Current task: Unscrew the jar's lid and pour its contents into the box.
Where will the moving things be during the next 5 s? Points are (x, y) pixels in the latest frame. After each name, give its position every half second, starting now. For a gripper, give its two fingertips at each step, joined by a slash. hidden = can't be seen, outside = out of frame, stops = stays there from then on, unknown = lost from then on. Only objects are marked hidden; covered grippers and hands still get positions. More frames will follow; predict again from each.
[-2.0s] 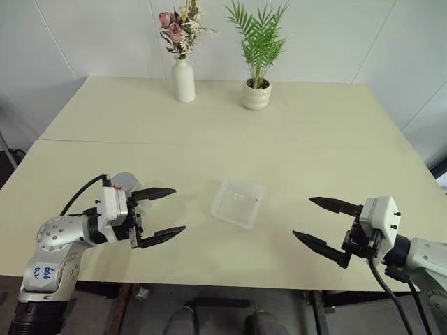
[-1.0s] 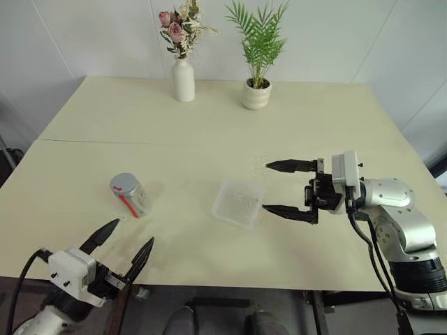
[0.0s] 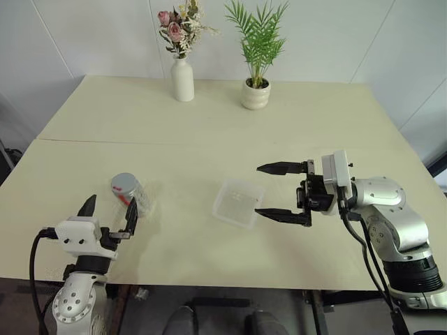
silver jar with red stripe: (132, 197) (132, 197) (133, 196) (149, 187) (184, 172) (207, 183) (216, 177) (216, 177) (220, 185) (227, 202) (224, 210)
grey lid with red mark: (124, 184) (124, 184) (125, 183) (143, 173) (180, 156) (205, 167) (215, 161) (215, 161) (220, 169) (229, 186) (226, 194)
left gripper: (96, 194)/(134, 197) (108, 188)/(142, 191) (117, 182)/(148, 184) (136, 174)/(162, 177) (174, 156)/(198, 168) (200, 165)/(219, 182) (208, 159)/(227, 178) (208, 159)/(227, 179) (216, 166)/(233, 189) (223, 181)/(239, 208) (222, 191)/(236, 216)
right gripper: (256, 169)/(254, 210) (257, 169)/(253, 209) (257, 167)/(252, 208) (242, 156)/(233, 193) (213, 138)/(195, 167) (210, 142)/(191, 169) (219, 145)/(196, 168) (213, 148)/(198, 164) (215, 156)/(205, 177) (216, 174)/(215, 201) (215, 170)/(221, 206)

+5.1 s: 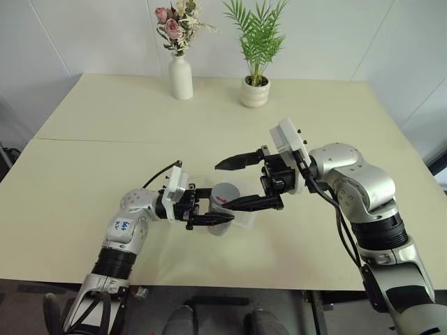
silver jar with red stripe: (223, 211) (221, 194) stops
grey lid with red mark: (225, 195) (221, 177) (225, 181) (225, 181) (224, 180) stops
left gripper: (221, 193)/(235, 217) (216, 175)/(233, 199) (220, 179)/(238, 202) stops
right gripper: (214, 167)/(221, 206) (223, 154)/(218, 193) (214, 154)/(206, 190) (218, 155)/(210, 189) (241, 157)/(234, 189) (251, 158)/(244, 189) (223, 157)/(216, 191) (212, 158)/(203, 190) (214, 157)/(206, 190) (223, 156)/(215, 189) (229, 157)/(222, 190)

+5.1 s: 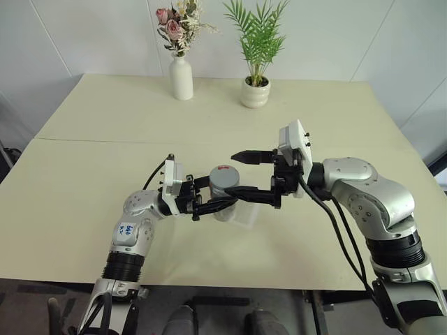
right gripper: (230, 157)/(223, 190) (246, 156)/(239, 188) (241, 156)/(235, 189) (229, 156)/(224, 190) (216, 154)/(209, 188) (215, 152)/(209, 186) (224, 153)/(218, 187) (227, 154)/(222, 187) (223, 157)/(219, 191) (216, 163)/(213, 193) (215, 162)/(212, 187)

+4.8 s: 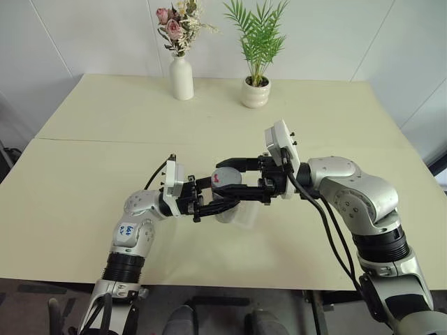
silver jar with red stripe: (226, 198) (226, 196) (225, 195) (221, 196) (213, 191) (210, 184) (207, 179) (198, 167) (196, 154) (204, 143) (225, 162)
grey lid with red mark: (226, 179) (225, 170) (224, 161) (261, 154) (314, 175) (316, 191) (316, 202) stops
left gripper: (221, 179)/(240, 200) (221, 177)/(240, 199) (220, 176)/(240, 198) (216, 180)/(235, 201) (208, 175)/(228, 195) (204, 169)/(225, 188) (200, 163)/(222, 181) (192, 153)/(212, 168) (193, 140)/(211, 158) (208, 131)/(217, 154) (230, 152)/(228, 177)
right gripper: (216, 165)/(213, 191) (213, 156)/(211, 181) (210, 147)/(208, 171) (250, 140)/(244, 161) (310, 165)/(298, 177) (318, 179)/(301, 189) (327, 186)/(306, 196) (309, 159)/(295, 187) (293, 168)/(285, 201) (293, 170)/(282, 200) (291, 163)/(277, 190)

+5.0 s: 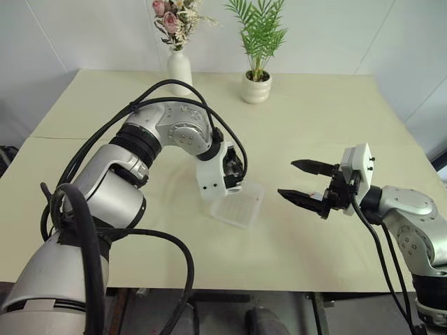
silver jar with red stripe: (225, 162) (236, 137) (240, 142) (221, 127) (201, 112) (186, 113) (186, 117) (194, 96) (210, 122) (227, 148) (236, 150)
left gripper: (230, 152)/(228, 177) (241, 128)/(237, 154) (244, 133)/(240, 158) (222, 115)/(229, 136) (198, 96)/(218, 112) (181, 96)/(203, 110) (181, 101)/(202, 115) (193, 82)/(212, 107) (211, 109)/(220, 135) (229, 136)/(229, 162) (240, 138)/(238, 163)
right gripper: (291, 163)/(277, 190) (289, 165)/(276, 193) (285, 163)/(272, 190) (287, 165)/(275, 192) (290, 169)/(277, 195) (291, 172)/(279, 199) (293, 177)/(282, 204) (294, 179)/(283, 207) (292, 176)/(280, 203) (290, 172)/(278, 199) (288, 172)/(276, 200)

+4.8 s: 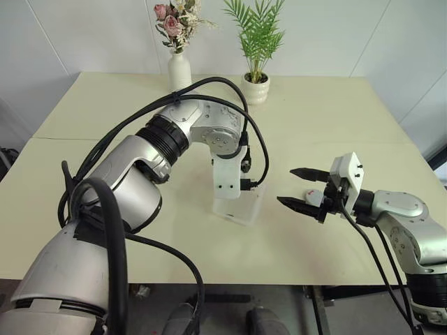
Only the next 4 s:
silver jar with red stripe: (233, 158) (240, 137) (208, 131) (145, 140) (146, 160) (142, 165) stops
left gripper: (236, 146)/(232, 172) (246, 127)/(247, 151) (207, 115)/(223, 133) (133, 131)/(156, 130) (135, 150)/(158, 149) (129, 154)/(158, 155) (107, 149)/(141, 158) (111, 150)/(137, 177) (137, 160)/(151, 198)
right gripper: (289, 170)/(277, 198) (285, 175)/(275, 203) (282, 178)/(274, 208) (272, 175)/(265, 206) (270, 175)/(262, 204) (270, 163)/(258, 193) (269, 159)/(257, 189) (283, 162)/(271, 195) (300, 163)/(289, 199)

